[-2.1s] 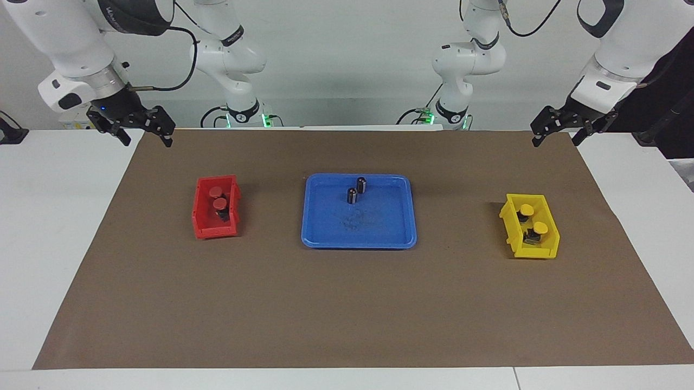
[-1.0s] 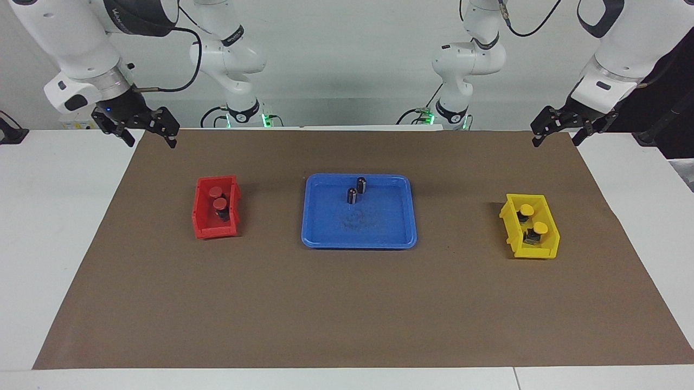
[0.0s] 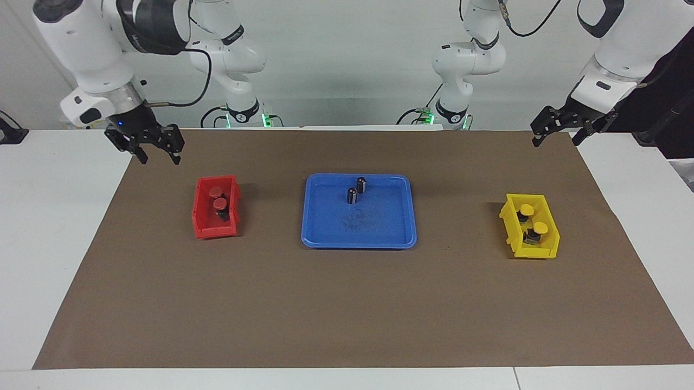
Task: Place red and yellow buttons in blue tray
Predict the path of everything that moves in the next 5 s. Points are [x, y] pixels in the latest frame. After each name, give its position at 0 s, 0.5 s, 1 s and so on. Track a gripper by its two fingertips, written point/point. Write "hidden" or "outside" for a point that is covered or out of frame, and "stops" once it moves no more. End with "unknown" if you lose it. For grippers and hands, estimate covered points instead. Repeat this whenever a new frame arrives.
red push button: [221, 209] [221, 209] [221, 209] [221, 209] [221, 209] [220, 207] [234, 201] [304, 195] [351, 212] [352, 218] [352, 218]
robot's left gripper: [538, 144]/[575, 142] [538, 144]/[575, 142] [538, 144]/[575, 142] [540, 144]/[577, 142] [540, 143]/[576, 141] [539, 143]/[576, 141] [539, 143]/[575, 140] [543, 154]/[578, 152] [539, 200]/[565, 197] [536, 229]/[555, 227] [535, 231]/[554, 227]
robot's right gripper: [147, 163]/[178, 163] [196, 199]/[221, 197] [203, 210]/[226, 209] [206, 209]/[227, 208] [207, 208]/[228, 207] [212, 209]/[225, 208] [205, 196]/[219, 195] [307, 192]/[322, 192] [344, 212]/[358, 213] [343, 215]/[360, 217] [297, 204]/[322, 206]

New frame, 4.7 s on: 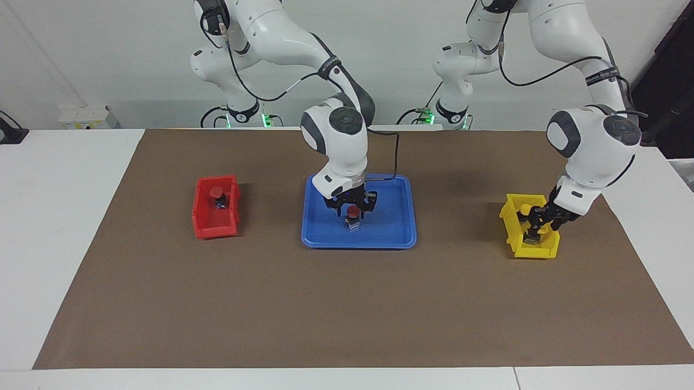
red push button: [218, 197] [218, 197] [218, 197] [218, 197] [218, 197] [218, 197] [214, 192] [236, 190] [319, 209] [319, 216] [319, 216]
yellow push button: [536, 233] [536, 233] [526, 226] [469, 208] [397, 208] [383, 213] stops
robot's left gripper: [535, 232]/[554, 229] [533, 232]/[552, 228] [541, 229]/[553, 227] [449, 205]/[463, 202] [389, 208]/[402, 206] [377, 213]/[389, 212] [374, 206]/[403, 201] [490, 187]/[523, 185] [529, 205]/[553, 204] [526, 210]/[545, 209] [520, 214]/[535, 213]
robot's right gripper: [337, 215]/[360, 217] [225, 189]/[250, 188] [200, 187]/[223, 185] [200, 193]/[221, 191] [203, 197]/[223, 195] [208, 200]/[225, 198] [205, 196]/[217, 195] [232, 189]/[246, 189] [314, 214]/[327, 215] [314, 218]/[326, 219] [286, 207]/[318, 209]

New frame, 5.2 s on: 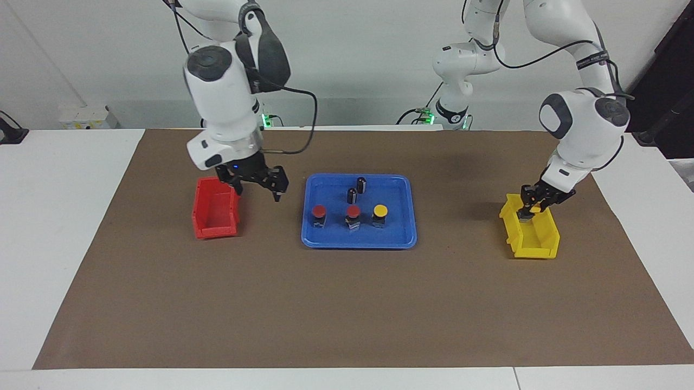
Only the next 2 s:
yellow push button: [528, 211] [471, 194] [415, 196] [400, 212] [401, 219]
robot's left gripper: [527, 211]/[540, 211] [468, 192]/[482, 190] [408, 196]/[421, 194] [396, 212]/[408, 211] [401, 203]/[428, 199]
robot's right gripper: [243, 194]/[278, 199] [137, 156]/[176, 159] [121, 150]/[161, 151] [124, 149]/[163, 150] [129, 149]/[168, 151]

